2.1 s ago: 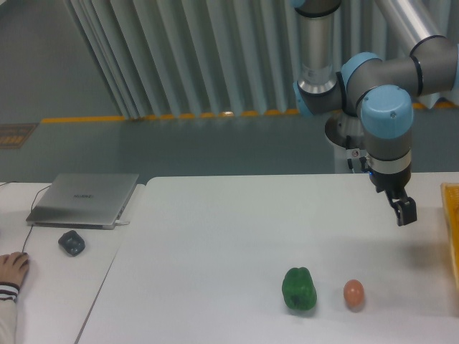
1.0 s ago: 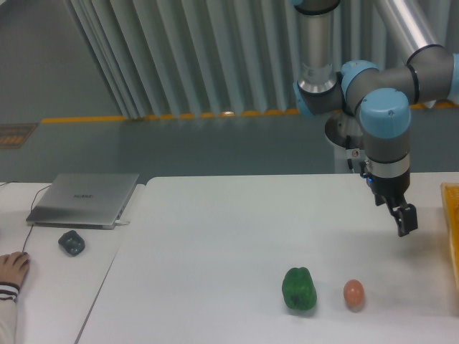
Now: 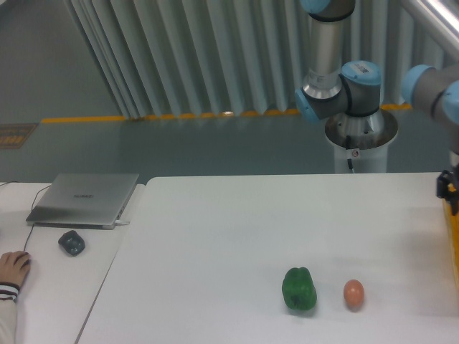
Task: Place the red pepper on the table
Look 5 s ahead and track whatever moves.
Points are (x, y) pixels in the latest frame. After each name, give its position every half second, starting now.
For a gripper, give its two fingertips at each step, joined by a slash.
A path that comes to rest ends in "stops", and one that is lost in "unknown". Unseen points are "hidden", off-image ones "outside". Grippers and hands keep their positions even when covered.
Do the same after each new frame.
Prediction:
gripper: outside/(456, 210) outside outside outside outside outside outside outside outside stops

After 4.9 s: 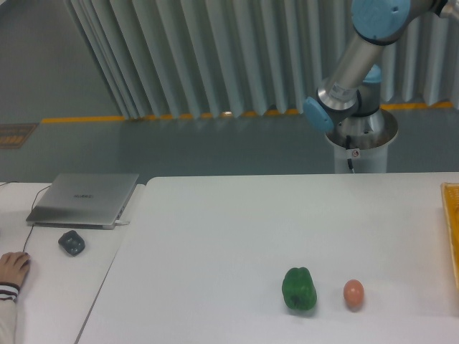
red bell pepper: hidden hidden hidden hidden hidden (427, 220) (401, 230) (376, 242) (361, 252) (361, 255) (361, 257)
gripper: outside outside outside outside outside outside/(438, 212) (405, 233)/(385, 222) (386, 250)/(367, 241) (373, 256)/(354, 248) (375, 257)/(341, 240) (381, 255)/(346, 238)

